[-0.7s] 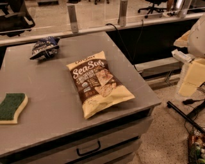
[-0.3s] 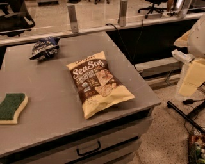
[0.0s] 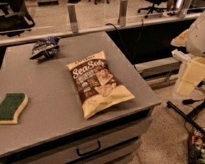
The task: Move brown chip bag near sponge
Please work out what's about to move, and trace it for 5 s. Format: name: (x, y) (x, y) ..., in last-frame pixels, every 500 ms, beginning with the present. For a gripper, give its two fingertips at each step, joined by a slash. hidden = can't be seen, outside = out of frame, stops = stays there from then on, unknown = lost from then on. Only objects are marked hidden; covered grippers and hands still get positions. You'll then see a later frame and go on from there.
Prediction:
robot gripper: (177, 97)/(172, 44) (149, 89)/(146, 44) (126, 85)/(126, 46) (109, 87)/(112, 52) (99, 96)/(105, 62) (93, 101)/(100, 68) (93, 99)/(99, 69) (93, 99)/(99, 69) (93, 98)/(99, 69) (92, 98)/(99, 69) (92, 96)/(99, 70)

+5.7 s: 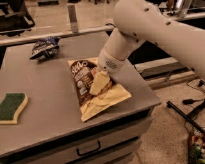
brown chip bag: (95, 86) (95, 85) (91, 84) (85, 81) (77, 78) (70, 72) (62, 68) (55, 68) (49, 71) (47, 76) (49, 85)
robot gripper: (92, 94)/(98, 71) (92, 88)/(96, 74) (89, 83)/(92, 73) (82, 80)/(84, 71) (74, 77)/(77, 68) (67, 70)/(69, 61) (59, 66)/(62, 57) (52, 66)/(54, 57) (47, 68)/(49, 59) (44, 72)/(46, 60) (43, 78)/(43, 60)

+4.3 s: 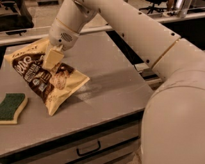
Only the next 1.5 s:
brown chip bag: (47, 73) (48, 82) (49, 85) (49, 85)
robot gripper: (45, 69)/(47, 60) (43, 76)/(44, 60) (49, 81)/(46, 58) (55, 84)/(49, 56)

